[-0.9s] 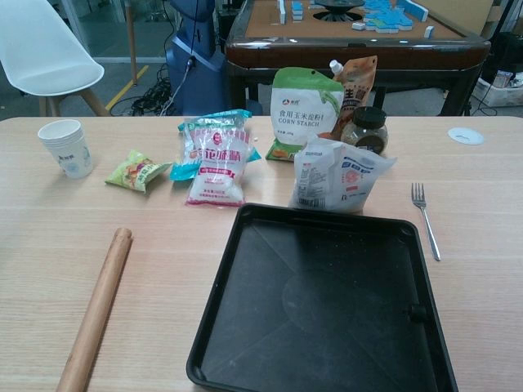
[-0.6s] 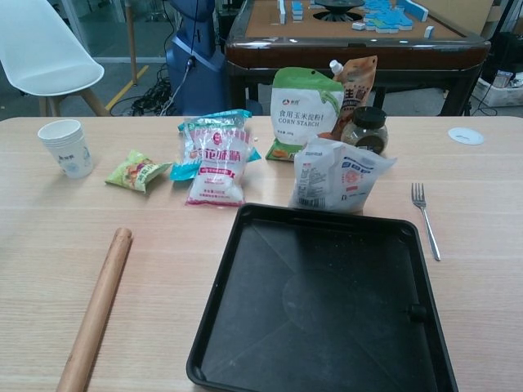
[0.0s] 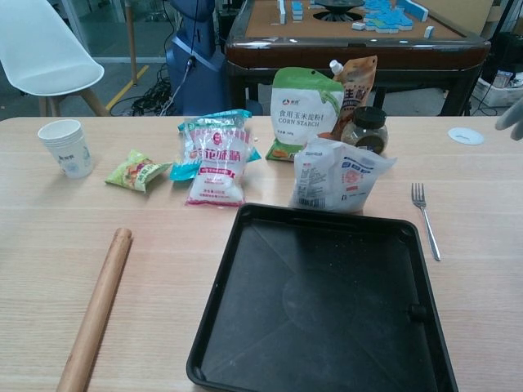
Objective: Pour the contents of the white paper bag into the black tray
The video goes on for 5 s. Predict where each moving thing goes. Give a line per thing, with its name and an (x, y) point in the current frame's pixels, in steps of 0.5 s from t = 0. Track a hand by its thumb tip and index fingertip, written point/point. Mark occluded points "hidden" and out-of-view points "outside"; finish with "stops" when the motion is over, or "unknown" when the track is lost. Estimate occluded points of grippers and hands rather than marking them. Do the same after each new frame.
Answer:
white paper bag: (337, 176) (337, 176) (337, 176) (337, 176) (333, 173) (328, 168) (325, 159) (324, 164) (367, 161) (377, 175) (365, 192)
five-fingered robot hand: (521, 188)/(496, 127) (456, 183)/(412, 121) (401, 193)/(366, 134) (361, 202)/(333, 146) (347, 205)/(323, 154) (339, 203)/(319, 159) (342, 189)/(322, 151) (357, 181)/(329, 141) (407, 165)/(364, 135) (416, 163)/(369, 146) (400, 172)/(358, 162)

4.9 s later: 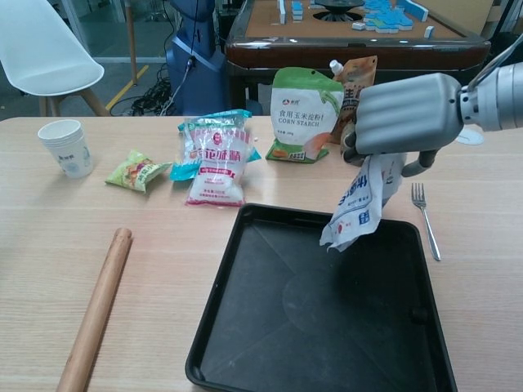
white paper bag: (366, 194) (361, 184) (365, 169) (366, 142) (366, 127) (362, 129) (351, 146) (349, 160) (355, 169) (370, 176) (378, 184)
black tray: (324, 303) (322, 303) (321, 303) (321, 303) (321, 303) (321, 303) (321, 303) (321, 303) (320, 307) (319, 310) (317, 311)
five-fingered robot hand: (401, 173)/(359, 163) (397, 165)/(355, 155) (399, 163)/(362, 143) (394, 158)/(368, 123) (385, 156)/(373, 115) (374, 163)/(371, 123) (362, 179)/(360, 139) (359, 196)/(355, 152) (366, 208)/(358, 159) (382, 213)/(375, 160) (403, 209)/(391, 158)

